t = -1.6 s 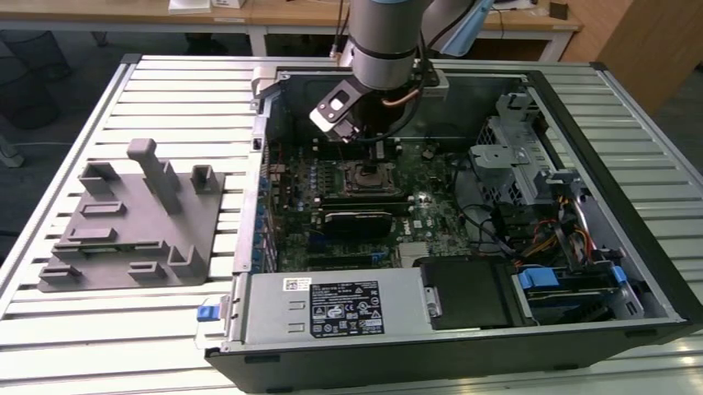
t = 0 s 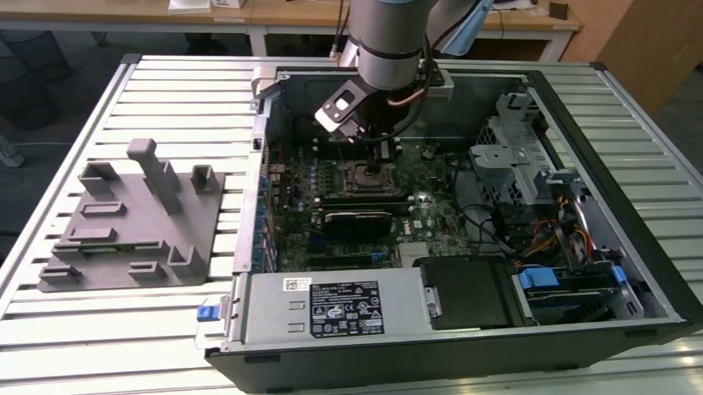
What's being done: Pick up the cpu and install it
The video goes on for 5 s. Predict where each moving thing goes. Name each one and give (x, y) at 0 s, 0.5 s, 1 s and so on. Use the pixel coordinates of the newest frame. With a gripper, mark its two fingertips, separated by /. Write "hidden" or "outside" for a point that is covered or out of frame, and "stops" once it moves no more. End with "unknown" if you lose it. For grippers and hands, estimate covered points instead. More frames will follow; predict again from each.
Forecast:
gripper: (372, 176)/(372, 175) (373, 174)/(373, 174) (373, 173)/(373, 173) (373, 171)/(373, 171) (374, 167)/(374, 166) (375, 161)/(375, 160) (376, 154)/(376, 153) stops

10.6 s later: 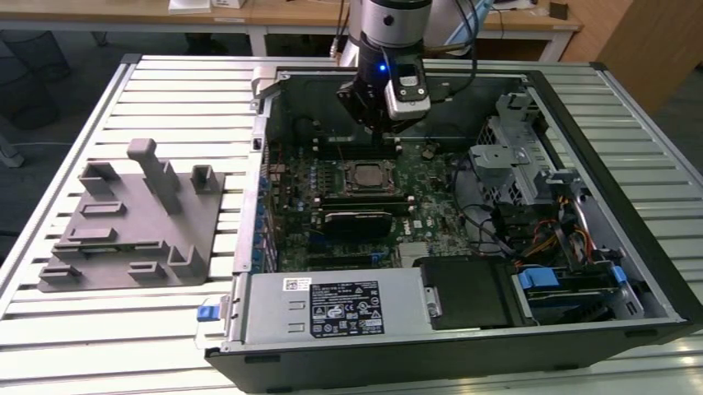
gripper: (376, 151)/(375, 151) (375, 152)/(375, 152) (375, 152)/(375, 152) (375, 152)/(375, 152) (375, 152)/(375, 152) (369, 152)/(369, 152) (363, 153)/(362, 153) (363, 153)/(362, 153) (361, 153)/(360, 153) (357, 153)/(357, 153) (352, 153)/(352, 153)

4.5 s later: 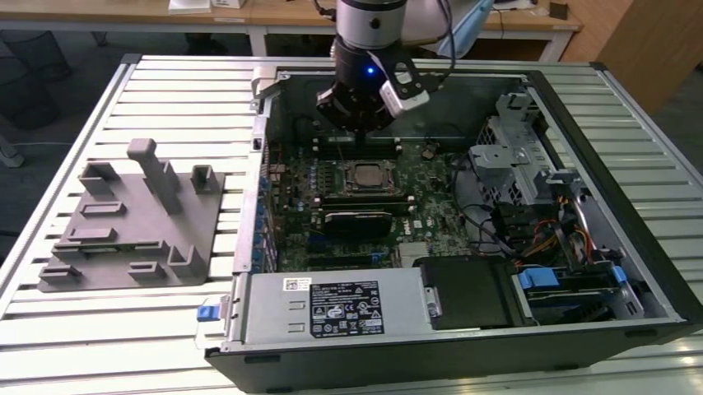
gripper: (357, 153)/(357, 153) (352, 153)/(352, 153) (350, 153)/(350, 153) (347, 153)/(347, 153) (343, 153)/(343, 153) (339, 153)/(339, 153) (336, 152)/(335, 152) (332, 151)/(332, 151) (330, 149)/(330, 149) stops

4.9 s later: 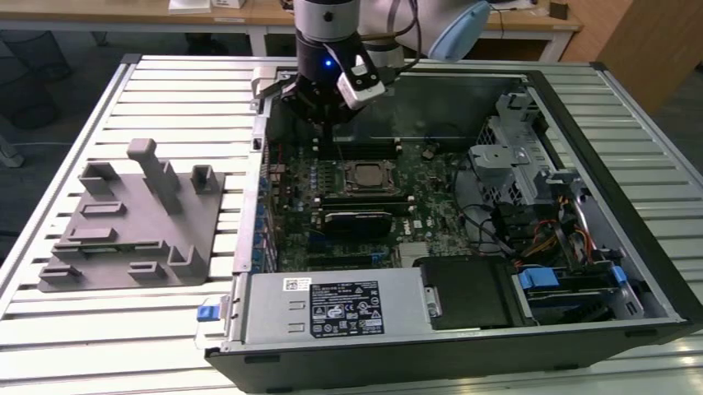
thin metal CPU socket lever: (338, 148) (338, 148) (341, 149) (347, 150) (353, 151) (359, 153) stops
gripper: (327, 145)/(326, 145) (326, 144)/(326, 144) (329, 142)/(329, 142) (334, 142)/(334, 142) (342, 142)/(341, 142) (350, 142)/(350, 142) (351, 143)/(351, 143) (352, 145)/(352, 145) (353, 146)/(353, 146) (356, 148)/(356, 148) (361, 150)/(361, 150)

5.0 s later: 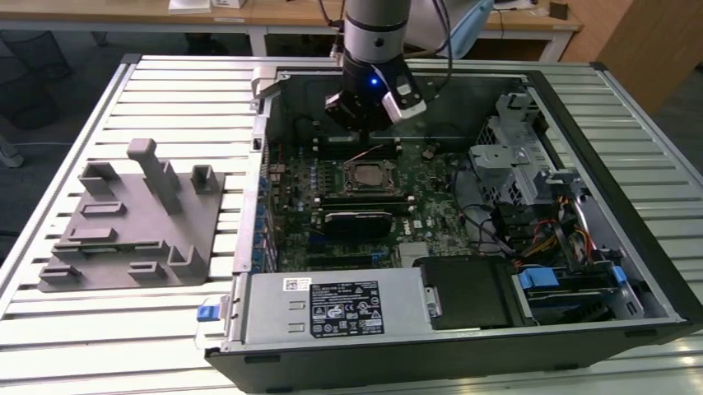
gripper: (361, 150)/(361, 150) (364, 151)/(364, 151) (368, 151)/(368, 151) (372, 152)/(371, 152) (372, 155)/(371, 155) (374, 156)/(373, 156) (374, 157)/(373, 157) (374, 159)/(374, 159) (375, 161)/(374, 161) stops

